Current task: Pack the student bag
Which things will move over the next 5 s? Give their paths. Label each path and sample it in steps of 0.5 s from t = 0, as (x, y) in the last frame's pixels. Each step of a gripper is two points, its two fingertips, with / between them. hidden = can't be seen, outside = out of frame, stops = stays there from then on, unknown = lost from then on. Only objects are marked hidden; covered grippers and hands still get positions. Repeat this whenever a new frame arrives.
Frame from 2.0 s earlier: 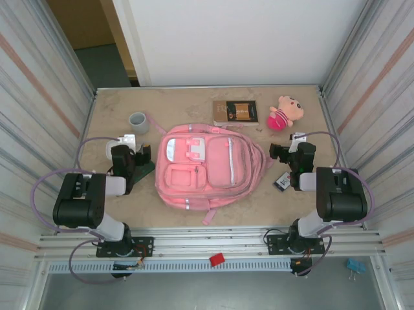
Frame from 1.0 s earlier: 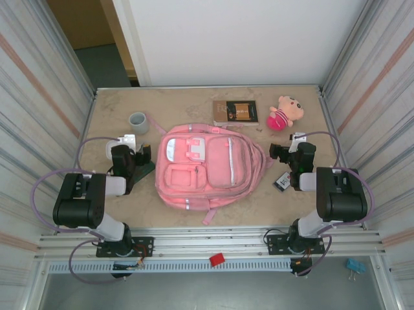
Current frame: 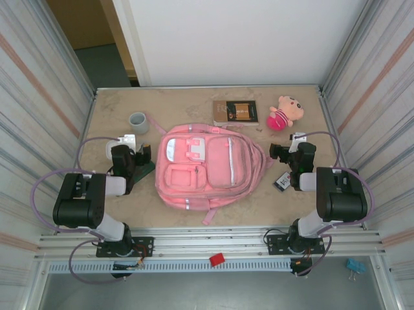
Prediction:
pink backpack: (210, 167) (210, 167) (210, 167) (210, 167) (210, 168) (207, 167) (208, 167) (210, 166) (210, 166) (207, 162) (206, 159)
brown and black book: (235, 112) (235, 112) (235, 112) (235, 112) (235, 112) (235, 112) (235, 112) (246, 109) (250, 108) stops
robot's left gripper: (123, 145)/(145, 145) (123, 145)/(145, 145) (118, 118)/(137, 116) (171, 172)/(182, 169) (171, 181)/(180, 177) (176, 152)/(187, 149) (164, 183)/(172, 178) (171, 167)/(179, 163) (173, 160)/(181, 156) (177, 172)/(186, 167) (166, 142)/(179, 141)
robot's right gripper: (276, 144)/(297, 145) (276, 144)/(297, 145) (283, 99)/(307, 100) (236, 132)/(254, 130) (234, 154)/(248, 155) (234, 157)/(250, 160) (234, 156)/(248, 159) (227, 177)/(241, 178) (240, 159)/(254, 165) (224, 173)/(236, 177) (232, 154)/(245, 159)

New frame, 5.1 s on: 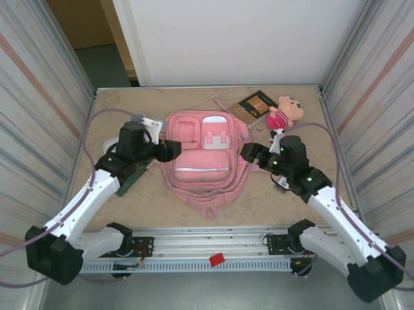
pink backpack: (206, 158) (206, 158) (205, 158) (202, 156) (193, 155) (191, 158) (191, 158) (191, 157) (191, 157) (191, 157) (188, 156)
robot's left gripper: (169, 142)/(182, 145) (205, 168)/(207, 185) (213, 166)/(214, 181) (207, 168)/(207, 169) (186, 149)/(187, 150) (184, 151)/(184, 152) (184, 149)/(184, 150) (181, 146)/(181, 147) (181, 148)/(181, 149) (181, 146)/(181, 147) (182, 141)/(182, 142)
robot's right gripper: (241, 149)/(254, 154) (245, 160)/(258, 165) (244, 161)/(256, 166) (243, 160)/(255, 163) (239, 157)/(248, 157) (236, 159)/(241, 155) (239, 155)/(239, 155) (239, 155)/(244, 151) (237, 149)/(237, 147) (237, 150)/(237, 150) (231, 154)/(231, 154)

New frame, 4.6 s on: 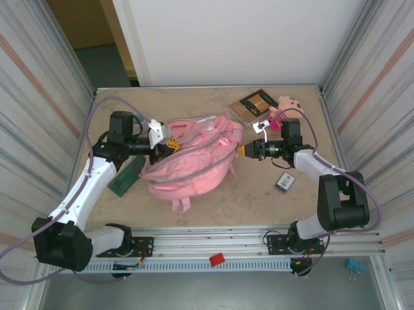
pink backpack: (191, 157) (187, 156) (183, 154) (180, 154) (184, 156) (184, 157) (184, 157) (184, 157) (184, 155) (184, 152) (184, 148)
robot's left gripper: (180, 145)/(180, 146) (181, 140)/(181, 141) (177, 141)/(177, 142) (172, 143)/(173, 143) (176, 148)/(176, 148) (176, 148)/(176, 149) (176, 148)/(176, 149) (176, 148)/(176, 149) (176, 146)/(176, 147) (178, 141)/(178, 142) (182, 136)/(183, 137)
robot's right gripper: (237, 150)/(237, 149) (231, 155)/(231, 155) (234, 154)/(234, 154) (234, 151)/(241, 149) (224, 149)/(229, 148) (229, 150)/(230, 150) (228, 149)/(231, 149) (225, 152)/(227, 152) (227, 153)/(227, 153) (221, 154)/(221, 154) (214, 156)/(214, 156)

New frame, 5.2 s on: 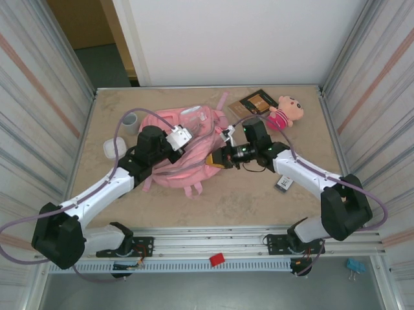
pink backpack: (184, 147) (188, 149) (192, 151) (191, 153) (188, 154) (188, 154) (188, 153) (193, 152) (203, 148) (207, 147) (213, 149)
robot's left gripper: (186, 136)/(186, 137) (188, 139)/(188, 140) (192, 145)/(192, 145) (188, 137)/(195, 144) (196, 173)/(207, 177) (195, 175)/(206, 177) (198, 171)/(200, 171) (198, 174)/(199, 174) (201, 170)/(201, 170) (206, 169)/(206, 169) (200, 171)/(200, 171)
robot's right gripper: (207, 162)/(207, 162) (217, 152)/(225, 159) (212, 150)/(220, 160) (208, 151)/(209, 152) (204, 151)/(205, 152) (202, 148)/(203, 149) (202, 151)/(203, 152) (219, 144)/(220, 144) (213, 139)/(218, 150) (218, 147)/(218, 148) (222, 139)/(228, 150)

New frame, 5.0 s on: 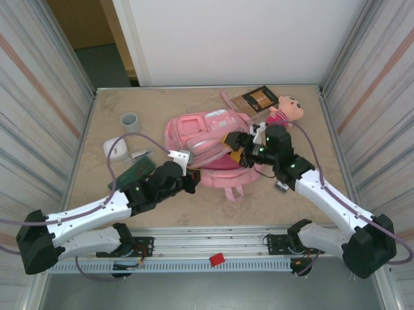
pink backpack: (213, 149) (214, 149) (225, 155) (218, 159) (210, 159) (202, 149) (201, 147) stops
brown and black book: (256, 103) (256, 103) (256, 103) (256, 103) (256, 103) (256, 103) (256, 103) (256, 103) (256, 103) (256, 103) (262, 116)
robot's left gripper: (200, 171)/(201, 171) (205, 171)/(205, 171) (183, 158)/(183, 158) (171, 150)/(180, 150) (156, 149)/(167, 146) (155, 155)/(165, 151) (164, 153)/(174, 149) (194, 147)/(203, 145) (188, 155)/(197, 152) (185, 156)/(194, 153) (183, 156)/(192, 153)
robot's right gripper: (222, 140)/(227, 151) (221, 152)/(222, 154) (232, 128)/(233, 129) (222, 132)/(223, 133) (198, 132)/(198, 133) (189, 153)/(198, 160) (216, 164)/(227, 172) (240, 126)/(250, 133) (237, 105)/(246, 111) (233, 101)/(242, 106) (249, 118)/(256, 124)

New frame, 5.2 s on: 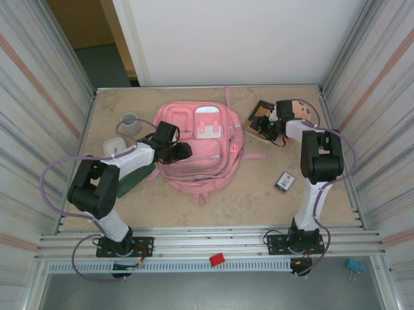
brown and black book: (264, 122) (265, 150) (266, 159) (266, 159) (266, 159) (266, 159) (265, 159) (266, 159) (262, 159) (255, 142) (250, 123)
pink plush doll: (296, 116) (300, 123) stops
robot's left gripper: (180, 156)/(190, 153) (173, 153)/(182, 150) (186, 138)/(196, 137) (232, 149)/(240, 150) (244, 151)/(252, 152) (249, 155)/(256, 156) (249, 157)/(256, 157) (253, 153)/(259, 152) (251, 165)/(257, 163) (247, 153)/(250, 153) (235, 129)/(237, 131)
robot's right gripper: (252, 127)/(259, 133) (249, 160)/(258, 166) (268, 162)/(278, 171) (273, 164)/(283, 172) (274, 167)/(278, 170) (275, 168)/(278, 170) (275, 169)/(277, 171) (273, 170)/(276, 172) (269, 170)/(272, 173) (271, 153)/(279, 161) (276, 127)/(289, 132)

